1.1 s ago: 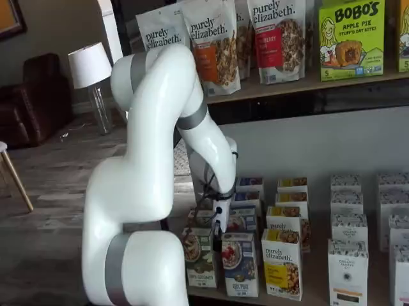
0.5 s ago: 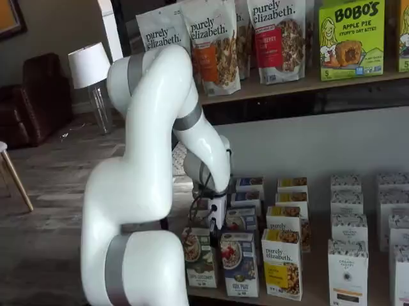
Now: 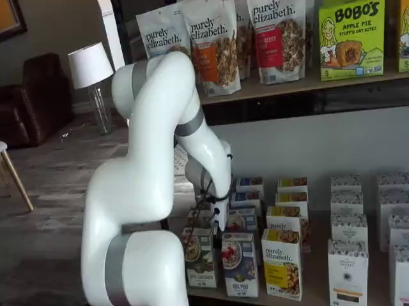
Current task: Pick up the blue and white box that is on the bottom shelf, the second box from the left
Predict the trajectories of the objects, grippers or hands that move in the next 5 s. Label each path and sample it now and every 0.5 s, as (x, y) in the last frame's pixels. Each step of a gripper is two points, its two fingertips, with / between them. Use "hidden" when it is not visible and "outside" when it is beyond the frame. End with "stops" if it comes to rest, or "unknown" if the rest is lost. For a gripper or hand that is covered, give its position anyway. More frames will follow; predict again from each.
blue and white box: (240, 265) (240, 265) (240, 265) (240, 265) (240, 265) (240, 265) (240, 265) (239, 264) (237, 264) (232, 266) (226, 270)
gripper: (217, 245)/(222, 224) (223, 244)/(228, 223) (228, 246)/(232, 226) (232, 250)/(236, 230) (235, 253)/(238, 234) (236, 253)/(239, 237) (236, 251)/(239, 237) (236, 251)/(238, 240) (233, 251)/(235, 240) (228, 251)/(231, 240) (221, 255)/(224, 243)

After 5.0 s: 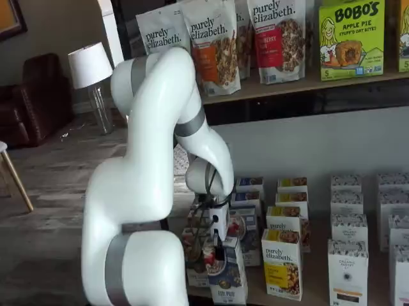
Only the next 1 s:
blue and white box: (226, 270) (218, 272) (210, 266)
gripper: (221, 255)/(224, 243) (214, 260)/(217, 248) (203, 252)/(207, 238)

